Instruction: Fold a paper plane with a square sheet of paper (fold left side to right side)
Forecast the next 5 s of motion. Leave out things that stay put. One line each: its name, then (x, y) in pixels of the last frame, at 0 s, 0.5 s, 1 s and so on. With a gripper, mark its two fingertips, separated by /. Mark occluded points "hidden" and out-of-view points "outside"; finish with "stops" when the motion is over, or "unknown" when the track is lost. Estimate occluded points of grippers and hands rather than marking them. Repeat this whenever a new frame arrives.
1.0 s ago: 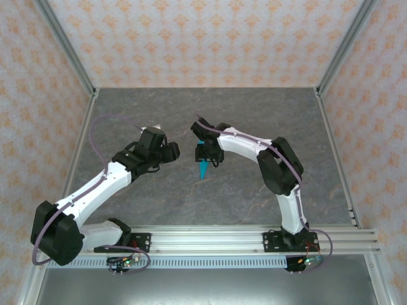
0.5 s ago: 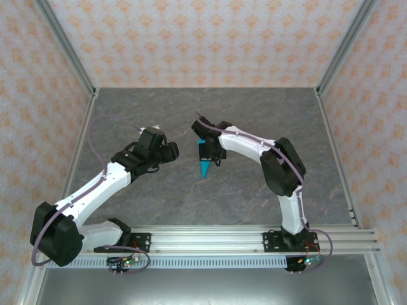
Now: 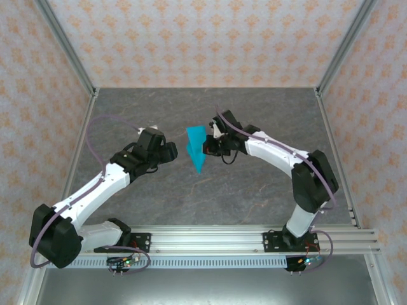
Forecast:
teal folded paper: (196, 147) (205, 155) (212, 162) (212, 162) (212, 161) (213, 149) (215, 136) stops
robot's left gripper: (159, 152)/(172, 149) (159, 152)/(172, 149) (155, 153)/(174, 148) (154, 153)/(173, 148) (154, 153)/(174, 148) (150, 153)/(172, 147) (148, 153)/(170, 146) (148, 153)/(170, 147) (148, 153)/(171, 147) (145, 152)/(167, 145) (137, 148)/(159, 139)
robot's right gripper: (204, 151)/(204, 151) (220, 161)/(226, 162) (208, 167)/(218, 165) (212, 172)/(220, 170) (213, 171)/(215, 170) (212, 140)/(212, 140) (215, 143)/(216, 143) (214, 144)/(215, 144) (213, 143)/(217, 142) (215, 136)/(227, 134) (246, 130)/(270, 130)

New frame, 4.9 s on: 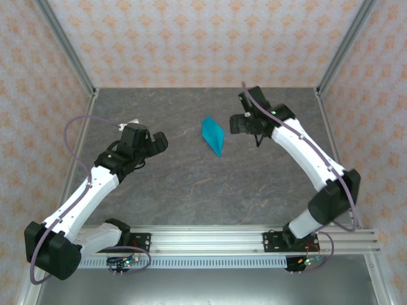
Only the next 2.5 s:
robot's left gripper: (139, 148)/(161, 139) (121, 145)/(144, 135) (102, 151)/(125, 139) (105, 152)/(128, 145) (116, 146)/(139, 141) (118, 144)/(140, 140)
robot's right gripper: (236, 126)/(257, 125) (276, 146)/(299, 154) (280, 145)/(302, 153) (277, 139)/(298, 145) stops

